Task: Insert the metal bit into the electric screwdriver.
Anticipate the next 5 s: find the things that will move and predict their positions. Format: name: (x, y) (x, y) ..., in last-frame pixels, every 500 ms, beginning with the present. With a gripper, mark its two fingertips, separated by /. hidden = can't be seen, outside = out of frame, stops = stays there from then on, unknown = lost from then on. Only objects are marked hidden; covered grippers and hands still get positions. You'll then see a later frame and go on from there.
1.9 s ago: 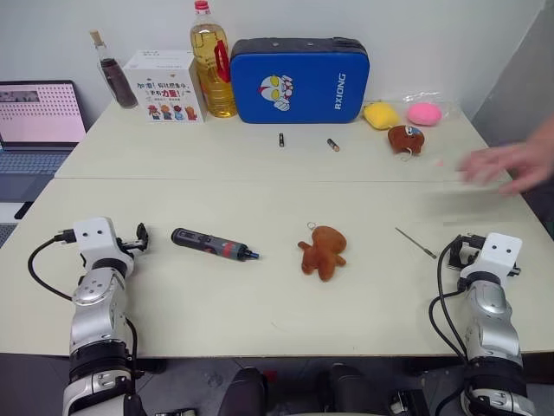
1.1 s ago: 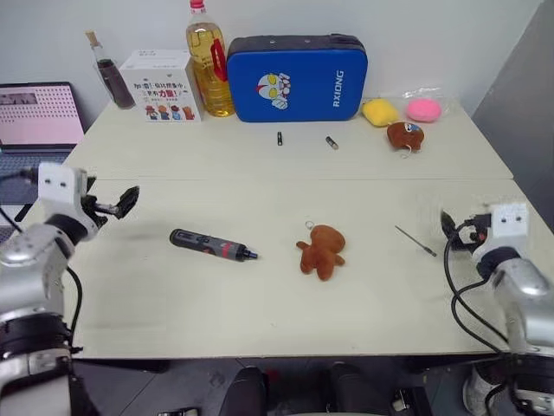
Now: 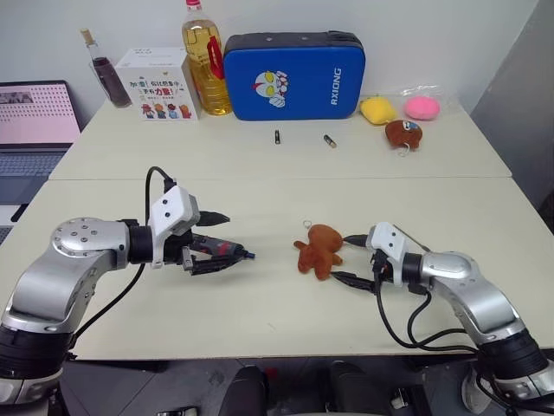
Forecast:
brown plush bear: (321, 251) (314, 253) (317, 252) (320, 252) (322, 251) (323, 251) (322, 249) (329, 212) (347, 129) (358, 146) (370, 162)
left gripper: (230, 219)/(243, 257) (234, 218)/(246, 256) (238, 204)/(252, 242) (243, 190)/(258, 228) (247, 185)/(263, 224) (249, 200)/(263, 239) (249, 202)/(263, 242) (254, 190)/(269, 229) (266, 160)/(284, 198) (271, 157)/(290, 195) (277, 154)/(296, 192)
right gripper: (331, 274)/(343, 239) (327, 267)/(332, 251) (332, 239)/(336, 226) (337, 211)/(340, 201) (333, 213)/(336, 200) (316, 271)/(319, 236) (320, 268)/(320, 239) (332, 222)/(332, 209) (355, 131)/(357, 125) (370, 137)/(387, 124) (386, 143)/(417, 123)

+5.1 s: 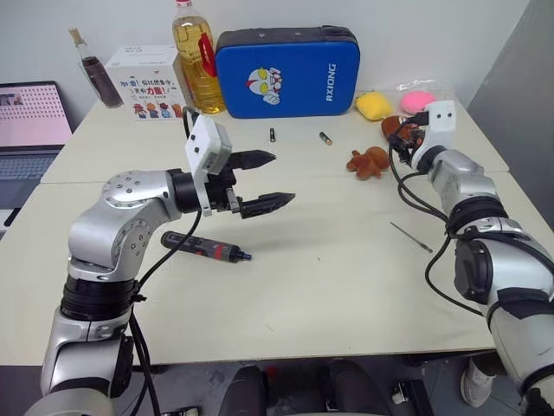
black electric screwdriver: (211, 245) (211, 245) (211, 245) (213, 244) (222, 237) (232, 230) (269, 206) (297, 198) (285, 215) stops
left gripper: (277, 157)/(296, 195) (237, 178)/(246, 217) (224, 221)/(215, 260) (228, 231)/(221, 268) (242, 222)/(238, 248) (257, 213)/(255, 227) (287, 179)/(294, 190) (303, 167)/(316, 177) (284, 186)/(298, 199) (287, 183)/(301, 197) (288, 183)/(302, 196)
right gripper: (387, 139)/(420, 122) (354, 184)/(374, 160) (307, 273)/(318, 234) (295, 281)/(309, 240) (299, 266)/(315, 226) (303, 252)/(321, 213) (315, 213)/(339, 179) (330, 186)/(358, 158) (328, 201)/(352, 172) (368, 225)/(388, 200) (395, 238)/(408, 221)

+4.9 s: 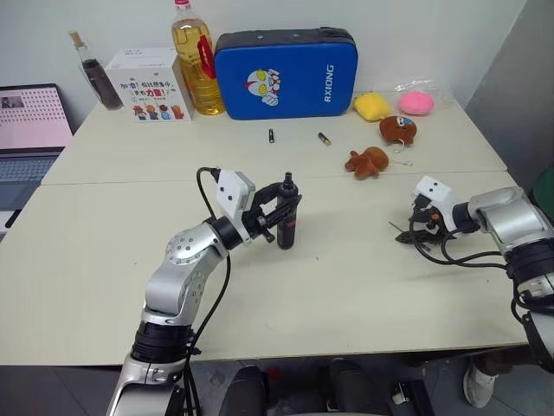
black electric screwdriver: (287, 212) (286, 212) (286, 211) (284, 205) (284, 203) (299, 204) (313, 202) (321, 204) stops
long metal bit: (414, 240) (408, 237) (367, 156) (332, 112) (330, 100) (340, 106) (359, 116) (360, 132) (366, 130) (363, 133) (362, 140)
left gripper: (288, 183)/(302, 196) (287, 184)/(301, 196) (287, 182)/(300, 194) (285, 175)/(299, 186) (286, 172)/(299, 183) (305, 174)/(318, 188) (322, 174)/(334, 187) (332, 176)/(345, 190) stops
right gripper: (395, 238)/(409, 219) (398, 235)/(404, 227) (364, 156)/(367, 153) (332, 111)/(336, 108) (332, 100)/(335, 95) (343, 103)/(345, 98) (362, 112)/(364, 107) (361, 128)/(363, 124) (368, 124)/(369, 120) (366, 126)/(367, 122) (364, 136)/(365, 131)

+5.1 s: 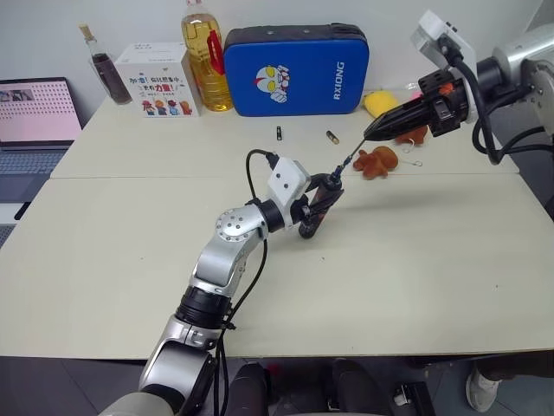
long metal bit: (362, 142) (359, 141) (360, 146) (360, 151) (360, 145) (358, 138) (357, 139) (356, 140) (354, 142) (352, 140) (349, 139)
right gripper: (364, 138)/(364, 133) (361, 137)/(362, 133) (361, 141)/(362, 136) (362, 145)/(363, 140) (361, 139)/(362, 135) (359, 132)/(360, 128) (358, 132)/(359, 128) (357, 134)/(358, 130) (355, 137)/(356, 132) (350, 136)/(351, 131) (345, 134)/(345, 130)

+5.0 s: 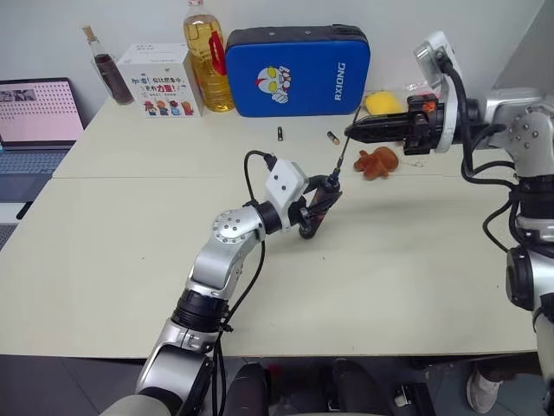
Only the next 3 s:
black electric screwdriver: (320, 205) (319, 205) (317, 204) (317, 204) (319, 205) (252, 186) (233, 218)
long metal bit: (349, 139) (350, 139) (343, 135) (344, 141) (345, 143) (290, 136) (292, 207)
left gripper: (331, 178)/(342, 192) (330, 178)/(341, 192) (326, 175)/(338, 189) (327, 176)/(339, 190) (328, 177)/(339, 190) (269, 163)/(274, 179) (259, 208)/(261, 223)
right gripper: (345, 134)/(345, 130) (345, 134)/(347, 131) (338, 130)/(340, 127) (334, 150)/(336, 146) (348, 145)/(353, 139) (383, 193)/(389, 166) (338, 229)/(357, 197)

